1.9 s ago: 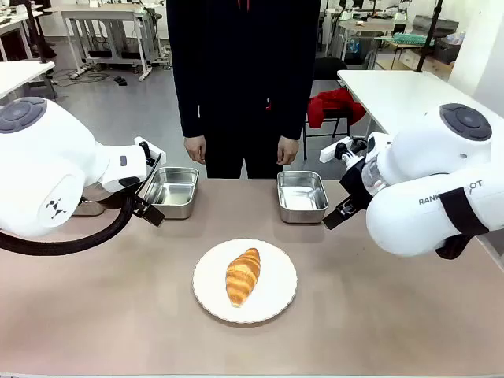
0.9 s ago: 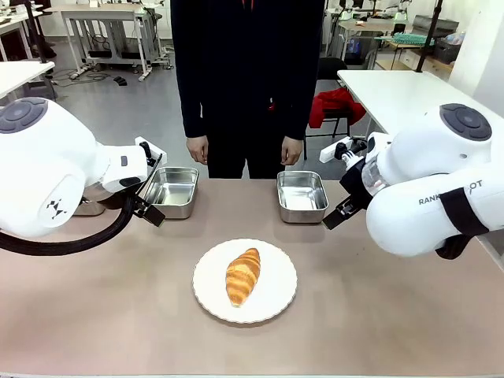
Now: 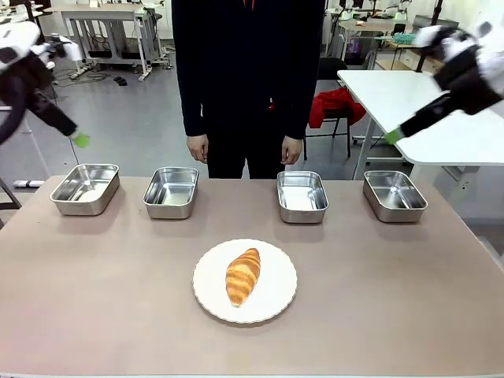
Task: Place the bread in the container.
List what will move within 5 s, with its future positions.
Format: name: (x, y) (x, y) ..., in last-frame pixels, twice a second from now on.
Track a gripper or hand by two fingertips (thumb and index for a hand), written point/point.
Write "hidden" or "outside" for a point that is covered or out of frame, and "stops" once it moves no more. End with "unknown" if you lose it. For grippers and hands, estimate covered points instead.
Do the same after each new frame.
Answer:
robot's left gripper: (85, 146)/(69, 131) (58, 150)/(50, 132) (26, 130)/(22, 113) outside outside outside outside stops
robot's right gripper: (410, 129)/(387, 142) (436, 133)/(420, 146) (461, 116)/(446, 129) outside outside outside outside outside stops

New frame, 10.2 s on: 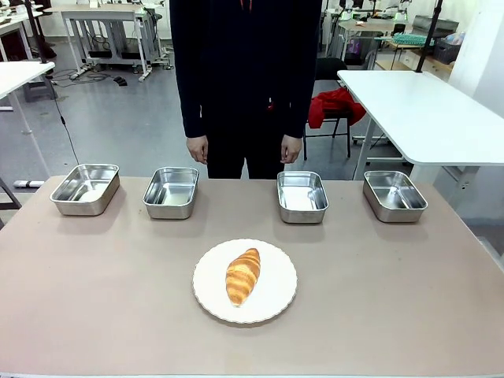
hand on the left: (206, 158)/(205, 163) (200, 158)/(197, 164) (166, 159)/(156, 167) (139, 157)/(125, 166) (117, 156)/(101, 165) stops
hand on the right: (283, 158)/(282, 162) (283, 158)/(283, 162) (283, 159)/(283, 163) (285, 158)/(285, 162) (291, 156)/(291, 160) (313, 154)/(313, 158) (316, 154)/(316, 158) (297, 158)/(297, 162) (284, 161)/(283, 165) stops
robot's left gripper: outside outside outside outside outside outside outside outside (82, 99)/(69, 91) (179, 185)/(157, 171) (180, 183)/(158, 170)

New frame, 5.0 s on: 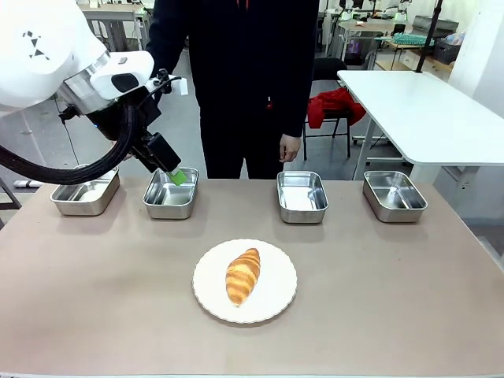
golden croissant: (243, 276) (243, 276) (243, 276) (243, 276) (243, 276) (243, 276) (243, 276) (243, 275) (244, 273) (205, 222) (158, 184)
robot's left gripper: (180, 183)/(158, 170) (213, 195)/(187, 181) (247, 238)/(213, 224) (259, 261)/(225, 248) (264, 276)/(228, 263) (266, 284)/(229, 272) (264, 289)/(229, 277) (256, 287)/(236, 281) (255, 286)/(238, 280) (247, 241)/(231, 238) (155, 189)/(140, 188)

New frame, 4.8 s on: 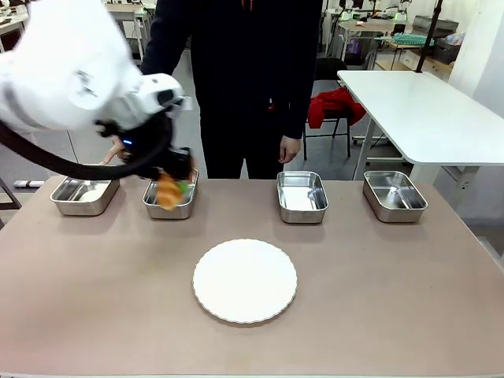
golden croissant: (175, 183) (133, 184) (116, 170) (80, 163) (82, 173) (85, 179) (84, 186) (84, 189) stops
hand on the left: (119, 157)/(102, 165) (119, 157)/(103, 165) (119, 157)/(103, 165) (119, 157)/(103, 165) (119, 157)/(103, 165) (119, 157)/(103, 165) (119, 157)/(103, 165) (119, 157)/(103, 165) (119, 157)/(103, 165) (119, 156)/(101, 159) (152, 154)/(139, 154)
robot's left gripper: (190, 193)/(175, 192) (142, 194)/(127, 193) (132, 183)/(117, 183) (88, 171)/(75, 172) (92, 185)/(80, 184) (91, 181)/(72, 180) (96, 177)/(69, 175) (96, 176)/(69, 175) (96, 173)/(69, 171) (86, 152)/(54, 149) (83, 162)/(49, 160)

